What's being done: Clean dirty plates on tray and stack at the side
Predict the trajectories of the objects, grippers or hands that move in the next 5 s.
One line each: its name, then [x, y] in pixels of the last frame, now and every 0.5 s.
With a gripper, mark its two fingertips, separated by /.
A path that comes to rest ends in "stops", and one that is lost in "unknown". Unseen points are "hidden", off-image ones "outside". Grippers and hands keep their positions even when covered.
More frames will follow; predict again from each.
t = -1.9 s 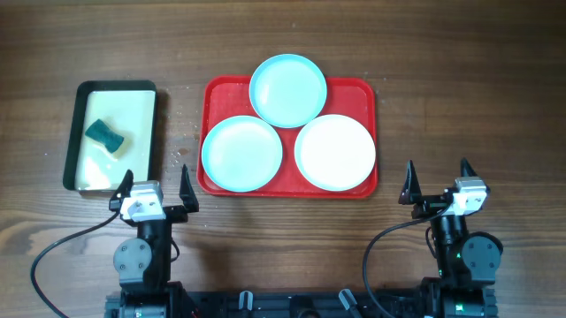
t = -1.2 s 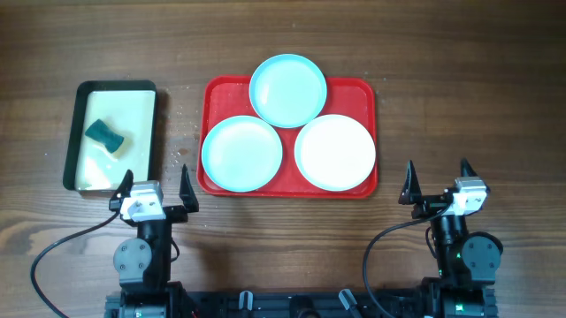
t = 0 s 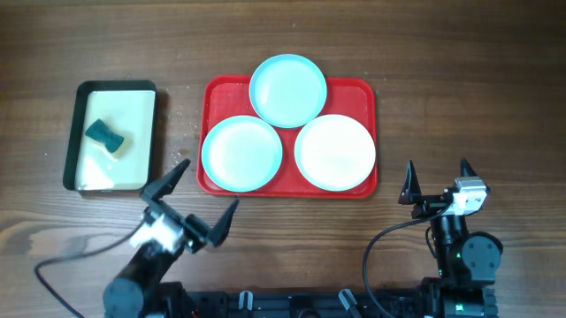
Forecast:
robot's left gripper: [188, 162]/[234, 198] [144, 96]/[195, 101] [79, 108]/[115, 77] [94, 148]/[121, 117] [105, 138]/[110, 133] [104, 153]/[122, 132] [113, 160]/[132, 138] [98, 150]/[124, 120] [98, 155]/[125, 125] [104, 150]/[129, 120] [114, 136]/[114, 136]

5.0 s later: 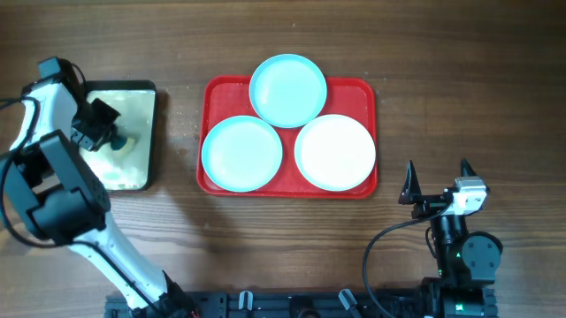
green and yellow sponge: [117, 141] [111, 130] [90, 96] [76, 77] [123, 99] [238, 136] [254, 142] [246, 141] [240, 140] stops
robot's left gripper: [114, 136]/[114, 136] [94, 104]/[95, 104] [104, 106]/[104, 106] [109, 127]/[109, 126] [101, 113]/[101, 113] [237, 115]/[237, 115] [239, 147]/[246, 145] [172, 128]/[215, 106] [174, 142]/[217, 120] [174, 143]/[217, 121] [180, 143]/[222, 123]
robot's right gripper: [411, 161]/[461, 159] [411, 161]/[461, 159] [411, 161]/[461, 159] [411, 161]/[461, 159] [411, 161]/[461, 159] [411, 161]/[461, 159] [411, 161]/[461, 159] [412, 160]/[462, 157] [413, 128]/[455, 122] [286, 110]/[306, 110] [275, 139]/[280, 138]

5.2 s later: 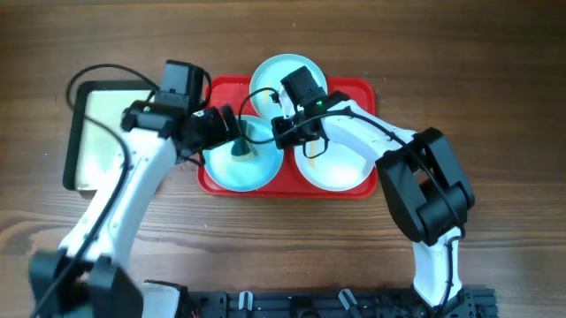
green and yellow sponge: [241, 143] [241, 142] [241, 142] [221, 161] [247, 153] [203, 164] [129, 145] [126, 149] stops
light blue plate: [243, 154] [243, 154] [243, 154] [243, 154] [243, 154] [242, 152] [239, 131] [228, 88] [282, 73] [343, 75] [410, 89]
robot's left gripper: [195, 145]/[236, 128] [228, 140]/[241, 135] [236, 139]/[244, 136] [222, 160]/[222, 160] [246, 135]/[246, 135] [201, 168]/[201, 168] [113, 138]/[113, 137] [120, 142]/[120, 142] stops
robot's right gripper: [277, 139]/[277, 139] [277, 139]/[277, 139] [277, 139]/[277, 139] [277, 140]/[277, 140] [277, 140]/[277, 140] [274, 142]/[274, 142] [261, 96]/[261, 95] [223, 60]/[223, 60] [288, 49]/[288, 49] [498, 73]/[499, 74] [438, 91]/[452, 103]

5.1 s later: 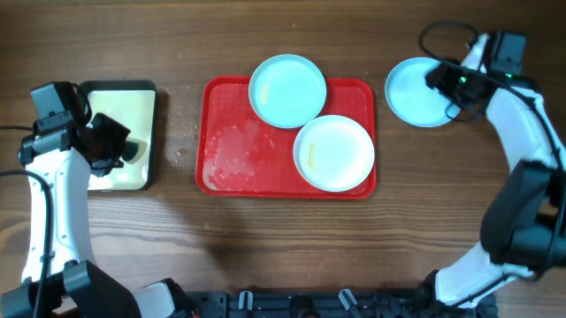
green and yellow sponge: [126, 149] [152, 141] [178, 133] [201, 132] [218, 141] [217, 140] [210, 135] [105, 148] stops
pale teal plate: [287, 91] [268, 111] [249, 130] [239, 140] [242, 134] [242, 133] [241, 133] [237, 95] [276, 99] [344, 83] [424, 91]
robot's left gripper: [121, 144]/[121, 144] [121, 144]/[121, 144] [123, 142]/[123, 142] [218, 129]/[218, 129] [224, 142]/[224, 142] [240, 118]/[241, 118] [196, 129]/[196, 129] [92, 142]/[92, 142] stops
robot's right gripper: [425, 73]/[443, 84] [314, 86]/[330, 85] [304, 97]/[304, 97] [275, 127]/[276, 127] [279, 126]/[279, 126] [280, 125]/[280, 125] [278, 126]/[278, 126] [246, 70]/[246, 70] [282, 76]/[283, 76] [485, 70]/[485, 71] [460, 90]/[467, 95]

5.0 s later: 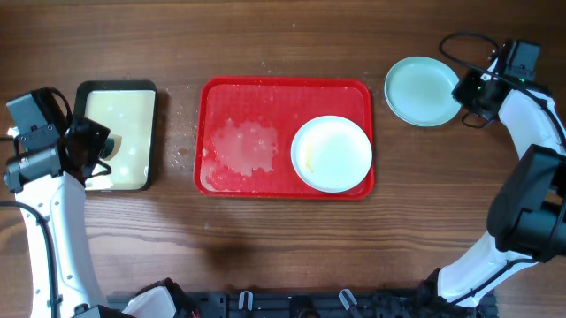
green and yellow sponge: [106, 146] [110, 148] [111, 148] [111, 147] [119, 140] [171, 120] [262, 124] [267, 131] [245, 119] [242, 132] [240, 113]
white plate: [332, 154] [329, 155] [324, 156] [317, 157] [304, 154] [294, 149] [273, 135] [270, 137] [266, 140] stops
robot's left gripper: [94, 141]/[94, 141] [97, 143]/[97, 143] [98, 142]/[99, 142] [98, 142]/[98, 142] [108, 131]/[108, 130] [159, 117]/[160, 117] [269, 128]/[269, 128] [261, 140]/[261, 140] [258, 113]/[258, 113] [224, 132]/[224, 132] [236, 108]/[236, 108]
robot's right gripper: [460, 90]/[467, 95] [344, 108]/[377, 101] [335, 143]/[362, 128] [338, 160]/[358, 154] [340, 147]/[341, 147] [334, 143]/[334, 143] [306, 128]/[306, 128] [305, 128]/[305, 128] [301, 131]/[301, 131] stops

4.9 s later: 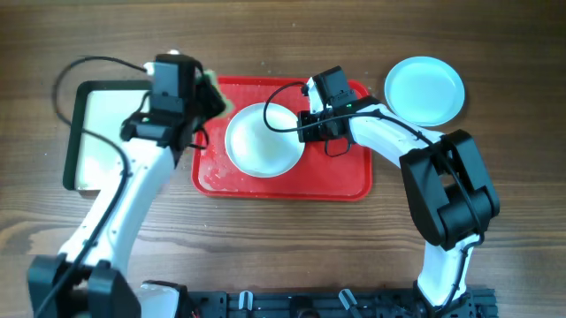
green and yellow sponge: [218, 95] [244, 134] [178, 134] [129, 131] [130, 132] [129, 129] [127, 124] [121, 127] [110, 139] [103, 136] [103, 136]
white plate: [264, 140] [264, 140] [261, 118] [266, 104] [283, 118] [326, 115] [387, 99] [424, 90] stops
robot's left gripper: [210, 95]/[210, 95] [229, 146]/[229, 146] [141, 113]/[141, 112] [121, 126]/[121, 126] [122, 128]/[122, 128] [122, 128]/[122, 128] [121, 127]/[121, 127] [107, 122]/[107, 121] [92, 128]/[107, 105] [91, 173]/[119, 133] [94, 172]/[121, 132]
robot's right gripper: [301, 131]/[301, 131] [300, 131]/[300, 131] [303, 92]/[303, 92] [257, 71]/[257, 71] [304, 33]/[304, 33] [422, 52]/[423, 52] [453, 90]/[467, 100] [393, 75]/[434, 87] [365, 90]/[413, 89] [413, 183]/[468, 177] [410, 193]/[464, 186]

